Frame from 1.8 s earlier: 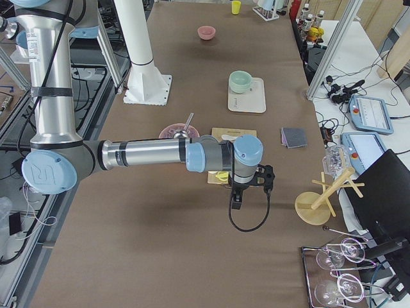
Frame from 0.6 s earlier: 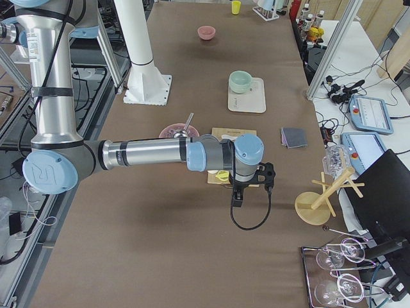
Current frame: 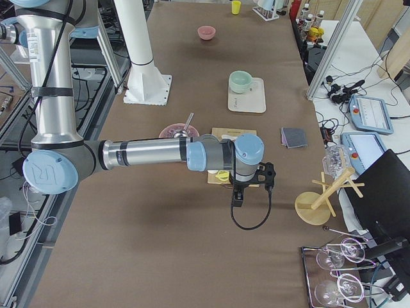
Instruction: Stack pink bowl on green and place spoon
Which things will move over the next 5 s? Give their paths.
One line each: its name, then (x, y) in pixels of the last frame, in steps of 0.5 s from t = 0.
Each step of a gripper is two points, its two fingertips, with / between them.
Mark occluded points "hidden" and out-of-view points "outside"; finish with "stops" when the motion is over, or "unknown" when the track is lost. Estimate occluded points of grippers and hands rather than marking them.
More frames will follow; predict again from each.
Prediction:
robot's left gripper: outside/(228, 1) outside/(229, 1) outside/(230, 1) outside/(231, 2) outside/(232, 3) (226, 5)/(225, 9) (213, 18)/(212, 21) (208, 24)/(207, 27) (206, 26)/(206, 29) stops
robot's right gripper: (237, 180)/(236, 202) (237, 179)/(236, 201) (237, 179)/(236, 201) (237, 178)/(236, 200) (237, 177)/(237, 200) (237, 176)/(236, 199) (237, 175)/(236, 197) (237, 175)/(236, 197) (236, 175)/(235, 197) (236, 175)/(235, 197) (238, 165)/(238, 186)

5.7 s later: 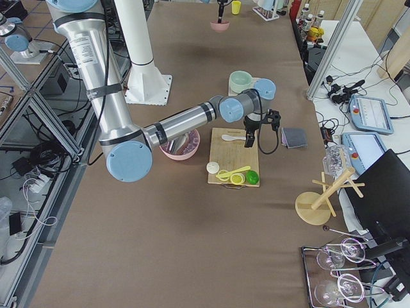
small pink bowl: (220, 26) (230, 29) (239, 32) (244, 34) (243, 39) (242, 48) (241, 58) (240, 66) (240, 71) (240, 74) (240, 75)
white spoon: (233, 138) (233, 138) (233, 138) (233, 138) (235, 134) (239, 127) (244, 119) (247, 113) (247, 108) (247, 106) (248, 103)
robot's left gripper: (218, 24)/(218, 24) (233, 25)/(233, 25) (238, 29)/(238, 29) (238, 33)/(238, 33) (237, 34)/(238, 34) (238, 37)/(238, 37) (234, 55)/(234, 55) (237, 66)/(237, 66) (236, 70)/(236, 70) stops
robot's right gripper: (246, 131)/(246, 146) (247, 130)/(246, 144) (243, 134)/(243, 146) (241, 134)/(241, 142) (241, 138)/(241, 140) (248, 127)/(248, 129) (254, 117)/(254, 119) (255, 110)/(255, 112) (256, 107)/(256, 110) stops

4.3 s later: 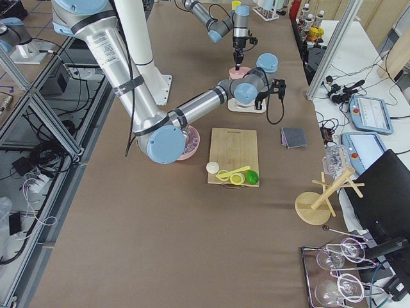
white spoon: (247, 106) (247, 105) (248, 98) (249, 91) (247, 83) (245, 74) (245, 71) (246, 75) (247, 78) (247, 80) hidden
robot's left gripper: (235, 71)/(236, 71) (235, 72)/(235, 72) (235, 70)/(237, 71) (239, 61)/(243, 61) (246, 33)/(248, 33) (243, 25)/(243, 27) (244, 25)/(243, 28) (244, 26)/(243, 28) (246, 24)/(247, 27) (247, 12)/(248, 17) (243, 2)/(245, 6)
robot's right gripper: (256, 106)/(256, 109) (257, 106)/(257, 109) (257, 105)/(257, 108) (259, 93)/(259, 95) (255, 72)/(254, 74) (252, 69)/(252, 71) (251, 70)/(250, 72) (251, 65)/(250, 75) (254, 69)/(252, 83) (255, 102)/(259, 114) (247, 143)/(253, 157)

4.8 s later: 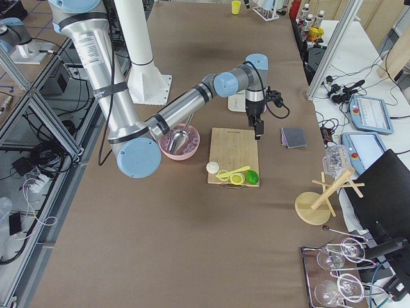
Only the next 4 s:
robot's left gripper: (244, 5)/(246, 9) outside outside stops
robot's right gripper: (251, 126)/(257, 138) (232, 171)/(238, 189) (213, 185)/(214, 207) (207, 186)/(206, 209) (207, 188)/(205, 211) (213, 187)/(212, 210) (225, 188)/(224, 211) stops

